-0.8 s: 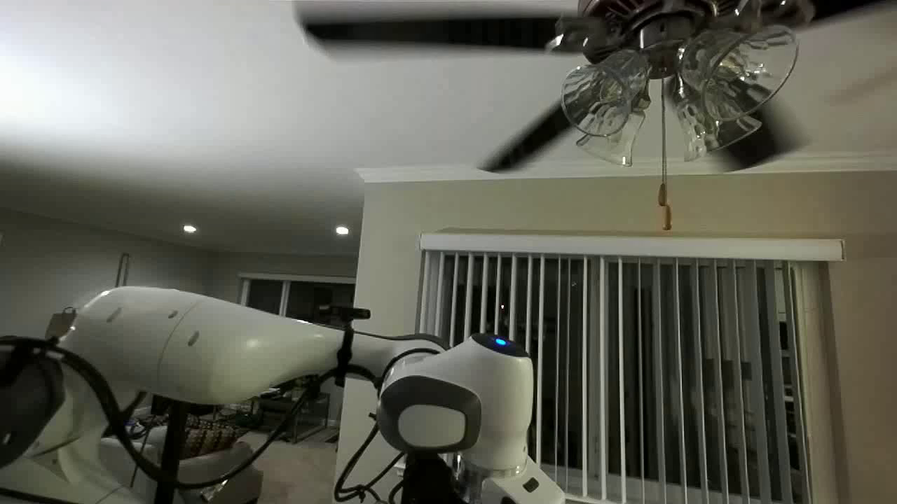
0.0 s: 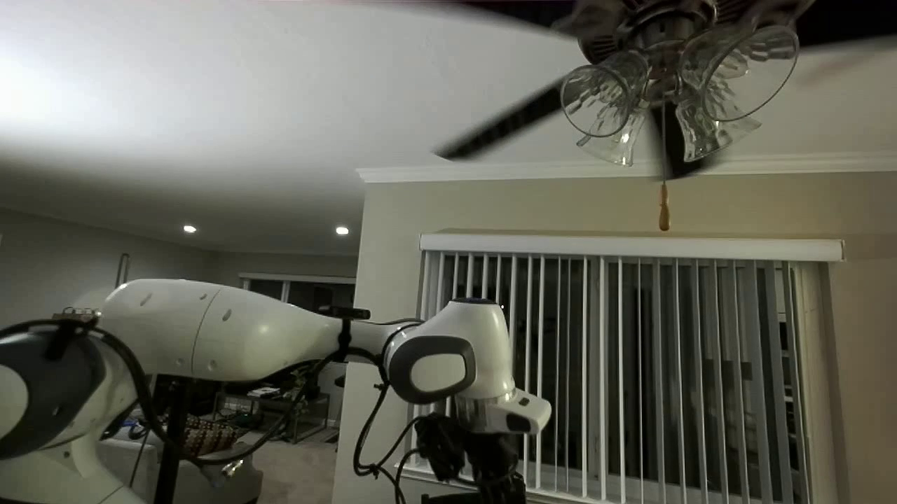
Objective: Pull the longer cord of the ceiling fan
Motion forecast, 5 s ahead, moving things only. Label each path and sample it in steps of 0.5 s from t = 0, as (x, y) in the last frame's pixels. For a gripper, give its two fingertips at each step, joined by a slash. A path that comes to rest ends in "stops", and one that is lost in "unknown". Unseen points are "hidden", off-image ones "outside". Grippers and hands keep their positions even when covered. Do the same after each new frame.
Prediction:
gripper: outside (554, 437)/(519, 432) (566, 376)/(540, 373) (570, 373)/(544, 370) (621, 336)/(596, 330) (649, 249)/(620, 252) (662, 222)/(632, 230) (673, 214)/(645, 222) (670, 216)/(657, 220) (668, 215)/(663, 217) (685, 220)/(679, 222)

